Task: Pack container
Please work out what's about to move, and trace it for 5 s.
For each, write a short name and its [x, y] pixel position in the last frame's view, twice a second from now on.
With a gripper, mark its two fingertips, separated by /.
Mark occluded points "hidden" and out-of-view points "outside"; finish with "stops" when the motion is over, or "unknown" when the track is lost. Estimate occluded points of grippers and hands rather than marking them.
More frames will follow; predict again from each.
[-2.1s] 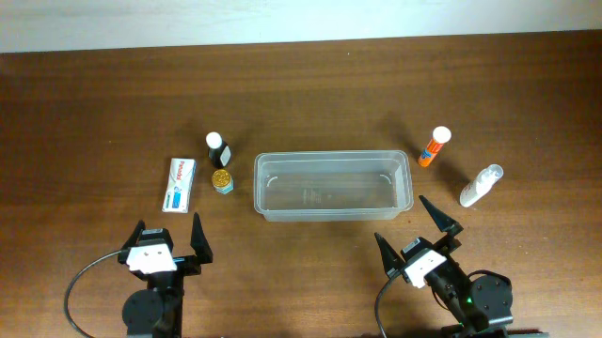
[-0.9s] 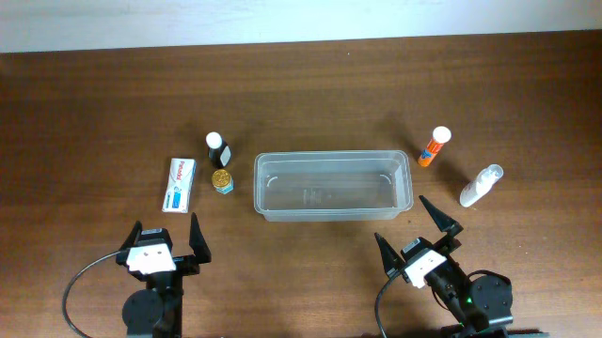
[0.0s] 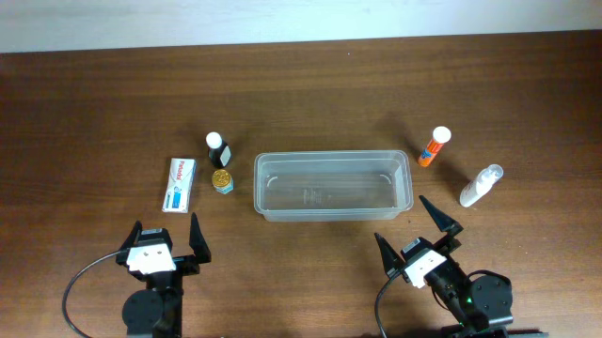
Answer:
robot's left gripper: [140, 223]/[191, 215] [140, 223]/[191, 215] [140, 223]/[191, 215] [141, 222]/[192, 215] [148, 213]/[201, 213] [118, 171]/[182, 173] [114, 133]/[178, 140] [130, 146]/[185, 151] [138, 156]/[188, 161] [134, 164]/[180, 165] [149, 176]/[191, 179]

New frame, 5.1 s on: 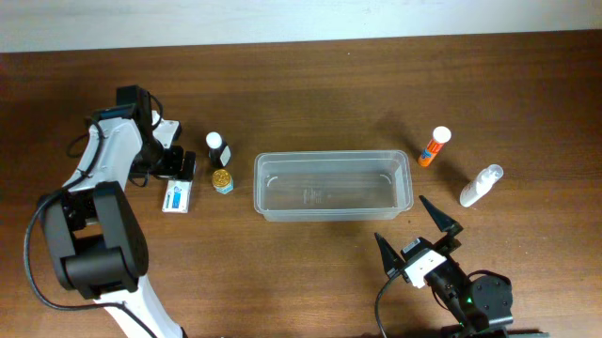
white Panadol box: [179, 186] [179, 186] [179, 186] [179, 186] [179, 186] [179, 186] [178, 186] [176, 186] [173, 186] [172, 186] [168, 176]
robot's left gripper: [150, 176]/[191, 178] [153, 174]/[194, 176] [157, 174]/[197, 177] [159, 176]/[196, 178] [160, 176]/[197, 178] [161, 177]/[197, 180] [162, 178]/[196, 180] [165, 179]/[192, 181] [167, 179]/[188, 180] [169, 179]/[186, 180] [168, 172]/[184, 173]

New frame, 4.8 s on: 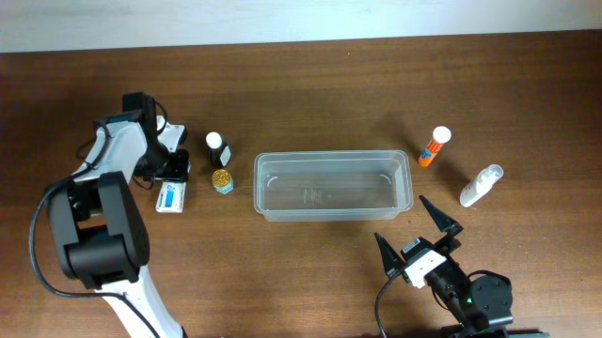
white Panadol box: [173, 186] [160, 161] [150, 130] [212, 117] [272, 151] [279, 157] [288, 168] [295, 174] stops
robot's left gripper: [170, 179]/[187, 180] [156, 152]/[173, 154] [148, 115]/[167, 119] [221, 100]/[238, 111] [282, 133]/[290, 152] [293, 144]/[298, 162] [303, 159]/[305, 176] [311, 168]/[312, 184] stops

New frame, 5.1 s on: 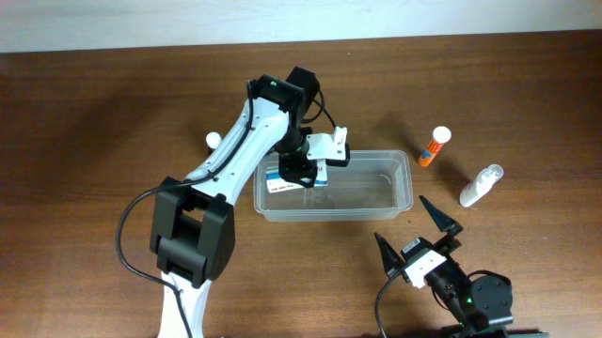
white Panadol box: [296, 177] [295, 180] [294, 186] [293, 188] stops
robot's left gripper: [311, 170]/[312, 186] [310, 173]/[309, 189] [308, 182]/[307, 197] [307, 182]/[307, 197] [307, 179]/[306, 197] [305, 185]/[304, 204] [304, 176]/[305, 200] [305, 184]/[305, 184] [308, 176]/[308, 176] [297, 172]/[297, 172] [297, 179]/[297, 179]

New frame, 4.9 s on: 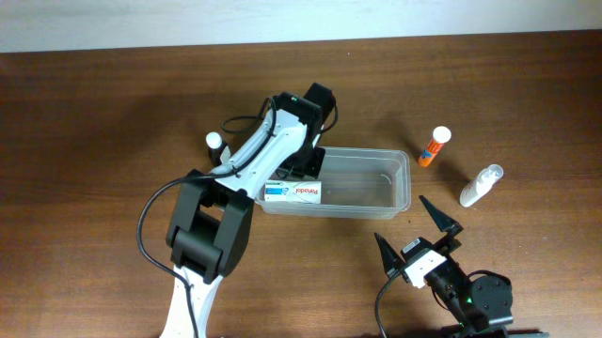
robot's left gripper: [298, 176]/[298, 176] [294, 185]/[294, 185] [298, 188]/[298, 188] [299, 169]/[299, 169] [228, 138]/[228, 138] [214, 156]/[214, 156] [218, 176]/[218, 176] [213, 178]/[224, 177] [203, 175]/[236, 172] [199, 168]/[235, 164] [204, 179]/[237, 175]

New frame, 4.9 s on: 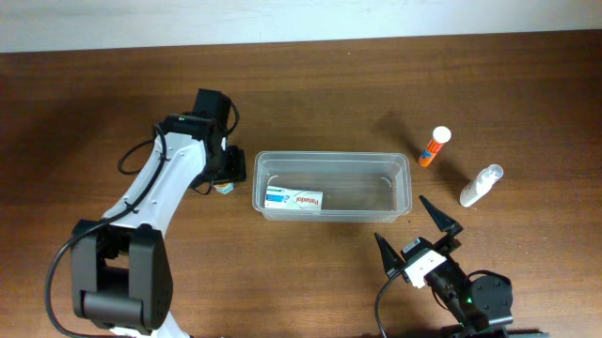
small jar with gold lid: [222, 181] [222, 181] [222, 181] [222, 181] [222, 181] [221, 181] [219, 182] hidden hidden hidden [299, 174]
robot's left gripper: [204, 180]/[237, 176] [206, 181]/[238, 177] [205, 184]/[235, 180] [210, 181]/[230, 178] [210, 181]/[230, 179] [212, 182]/[228, 180] [208, 185]/[225, 182] [203, 183]/[221, 181] [206, 173]/[225, 169] [255, 167]/[275, 167] [285, 165]/[305, 166]

